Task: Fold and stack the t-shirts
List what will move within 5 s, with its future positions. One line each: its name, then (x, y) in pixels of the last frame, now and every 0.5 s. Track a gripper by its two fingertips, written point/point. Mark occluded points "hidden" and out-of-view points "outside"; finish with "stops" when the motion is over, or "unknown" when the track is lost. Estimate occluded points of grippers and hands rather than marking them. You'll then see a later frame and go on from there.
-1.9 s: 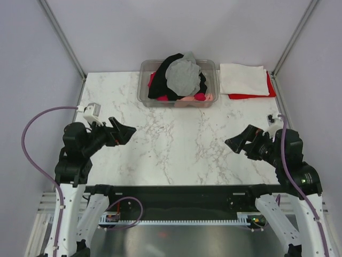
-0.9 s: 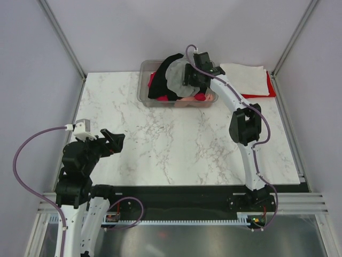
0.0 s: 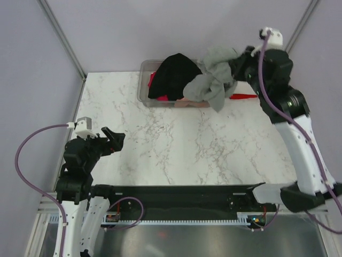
gray t-shirt: (213, 79) (226, 136) stops
clear plastic bin of clothes: (178, 84) (178, 84) (179, 84) (158, 99) (118, 129) (111, 134) (106, 134) (90, 140) (76, 147) stops
robot's left gripper: (107, 137)/(123, 134) (113, 127)/(128, 122) (130, 90)/(143, 85) (135, 100)/(135, 100) (95, 150)/(102, 135) (109, 133)/(114, 120) (165, 123)/(179, 118) (130, 117)/(142, 109) (120, 129)/(133, 122) (123, 138)/(137, 133) (125, 139)/(138, 134)
robot's right gripper: (231, 62)/(233, 62) (236, 133)/(253, 142) (227, 137)/(243, 145) (226, 137)/(241, 144) (225, 139)/(239, 146) (225, 143)/(239, 150) (225, 143)/(240, 151) (226, 144)/(241, 152) (224, 142)/(239, 149) (202, 114)/(218, 118) (202, 119)/(203, 119)

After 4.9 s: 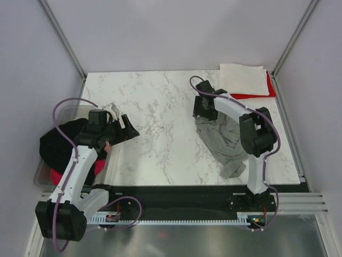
gray t-shirt: (226, 136) (216, 135) (178, 140) (178, 140) (177, 139) (173, 139) (169, 142) (169, 142) (169, 142) (169, 142) (186, 129)
robot's left gripper: (125, 139)/(138, 134) (125, 138)/(138, 134) (123, 138)/(137, 133) (135, 150)/(149, 147) (137, 158)/(150, 154) (120, 149)/(135, 145) (122, 171)/(136, 166) (124, 175)/(136, 166) (130, 170)/(139, 162) (133, 168)/(134, 168) (129, 144)/(129, 144)
robot's right gripper: (197, 118)/(210, 119) (174, 116)/(174, 116) (194, 138)/(212, 136) (190, 168)/(204, 167) (190, 169)/(190, 169) (140, 149)/(156, 146) (189, 146)/(207, 148) (185, 128)/(201, 130) (176, 131)/(186, 131) (188, 132)/(188, 132) (242, 93)/(242, 93)

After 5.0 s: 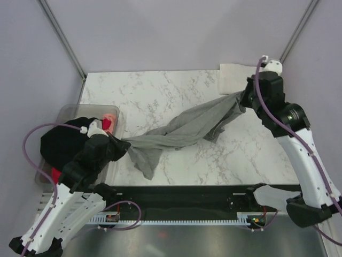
gray t-shirt: (186, 129) (180, 134) (190, 136) (188, 165) (187, 158) stops
robot's left gripper: (129, 143)/(129, 143) (111, 124)/(111, 124) (90, 102)/(90, 102) (128, 145)/(128, 145) (119, 126)/(119, 126) (126, 135)/(126, 135) stops
robot's right gripper: (243, 93)/(243, 93) (268, 104)/(268, 104) (289, 107)/(289, 107) (244, 132)/(244, 132) (231, 107)/(244, 113) (232, 128)/(241, 132) (231, 134)/(237, 137) (233, 137)/(233, 137) (233, 135)/(240, 138) (232, 139)/(237, 141) (234, 139)/(234, 139)

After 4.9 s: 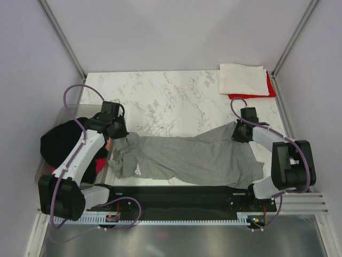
gray t-shirt: (189, 158) (189, 158) (189, 158) (189, 158) (189, 158) (189, 158) (189, 158) (189, 158) (189, 158) (181, 126) (160, 135)
robot's left gripper: (126, 134)/(126, 134) (125, 134)/(125, 134) (125, 133)/(125, 133) (125, 133)/(125, 133) (125, 133)/(125, 133) (125, 133)/(125, 133) (125, 133)/(125, 133) (125, 133)/(125, 133) (125, 132)/(125, 132) (99, 92)/(99, 92) (40, 96)/(40, 96)
robot's right gripper: (234, 139)/(234, 139) (237, 136)/(237, 136) (235, 138)/(237, 138) (234, 141)/(239, 144) (233, 135)/(245, 140) (228, 134)/(238, 138) (229, 132)/(237, 136) (232, 137)/(233, 138) (233, 135)/(233, 135) (258, 94)/(258, 94) (333, 91)/(333, 91)

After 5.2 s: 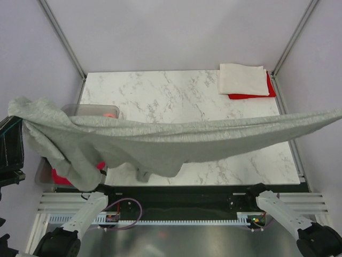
gray t-shirt: (150, 140) (168, 152) (171, 153) (177, 147) (178, 143) (178, 142) (178, 142) (181, 138) (184, 133) stops
robot's left gripper: (18, 108)/(18, 108) (57, 92)/(57, 92) (23, 112)/(23, 112) (122, 27)/(122, 27) (137, 81)/(144, 79) (128, 70)/(143, 66) (146, 119)/(159, 116) (160, 105)/(172, 102) (158, 96)/(171, 93) (135, 149)/(151, 145) (138, 196)/(156, 195)
robot's right gripper: outside outside outside (274, 55)/(274, 55) (231, 73)/(246, 76) (226, 87)/(243, 94) (218, 112)/(232, 119) (234, 97)/(246, 106) (238, 94)/(252, 102) (238, 121)/(254, 131) (234, 139)/(249, 149)

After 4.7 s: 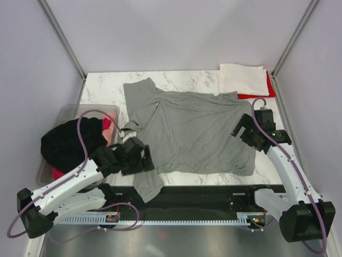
gray t-shirt: (184, 133) (184, 133) (184, 133) (184, 133) (183, 132) (183, 131) (183, 131) (183, 131) (185, 130) (187, 129) (188, 126)
robot's left gripper: (136, 171)/(153, 167) (140, 196)/(156, 194) (140, 199)/(151, 196) (151, 194)/(151, 194) (153, 193)/(153, 193) (155, 192)/(155, 192) (155, 192)/(155, 192) (155, 192)/(155, 192) (156, 180)/(156, 180) (139, 154)/(139, 154) (138, 131)/(138, 131)
robot's right gripper: (233, 133)/(249, 143) (233, 140)/(249, 150) (235, 143)/(251, 154) (234, 155)/(249, 167) (236, 142)/(251, 152) (245, 136)/(258, 149) (247, 149)/(254, 157) (247, 152)/(248, 153) (252, 148)/(252, 148) (256, 158)/(256, 158) (258, 147)/(258, 147)

